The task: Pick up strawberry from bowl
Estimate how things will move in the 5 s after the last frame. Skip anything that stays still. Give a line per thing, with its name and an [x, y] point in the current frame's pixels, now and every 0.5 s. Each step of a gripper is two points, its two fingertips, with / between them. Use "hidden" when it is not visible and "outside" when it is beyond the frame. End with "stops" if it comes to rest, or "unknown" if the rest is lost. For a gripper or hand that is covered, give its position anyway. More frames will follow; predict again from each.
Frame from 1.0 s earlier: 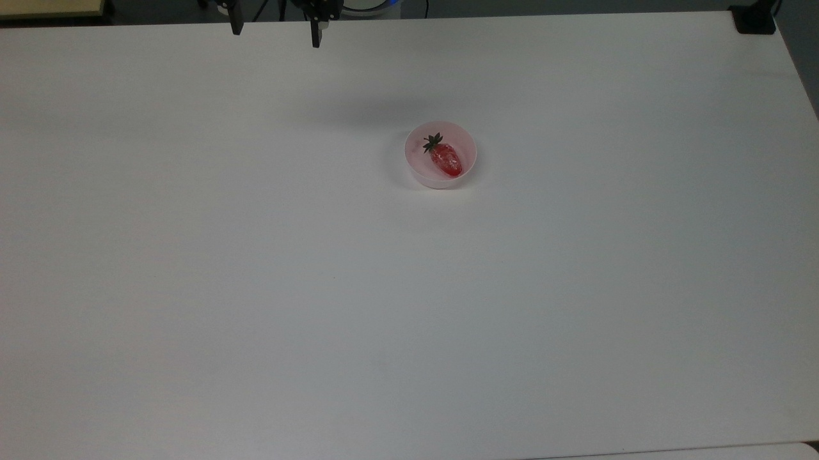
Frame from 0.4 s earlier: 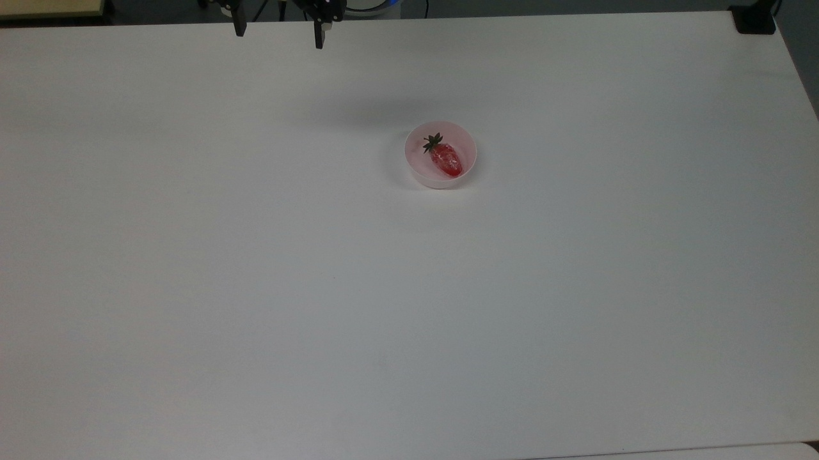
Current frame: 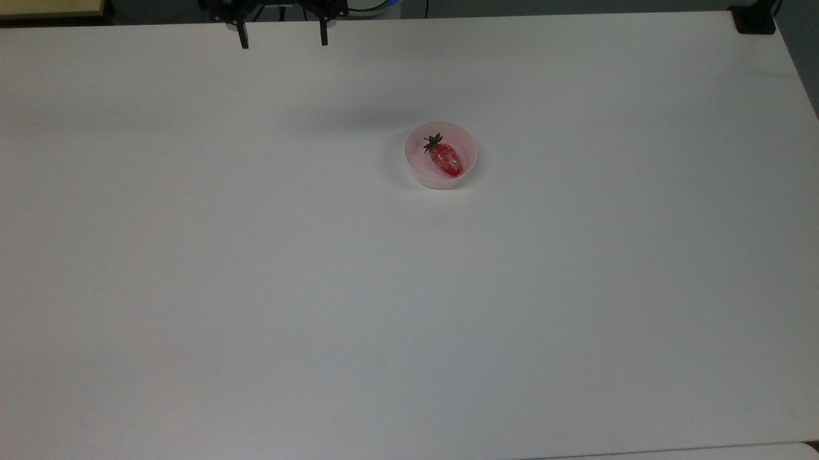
red strawberry: [443, 156] [443, 156] [443, 156] [443, 156] [443, 156] [441, 157] [439, 158] [437, 150] [393, 120] [314, 115] [297, 129]
robot gripper: [246, 47]/[325, 45] [329, 72]/[395, 49] [384, 110]/[444, 92] [420, 132]/[476, 124] [419, 148]/[470, 141] [421, 158]/[460, 152] [426, 163]/[452, 159] [423, 155]/[451, 153] [379, 124]/[409, 123] [300, 120]/[330, 117] [282, 134]/[312, 132]

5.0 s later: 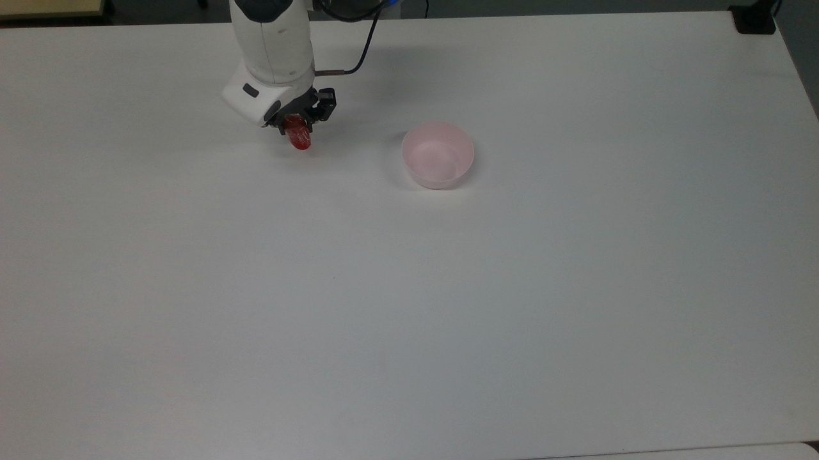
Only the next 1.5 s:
robot gripper: [283, 134]/[311, 132] [266, 136]/[324, 130] [255, 118]/[321, 124] [261, 66]/[335, 82]

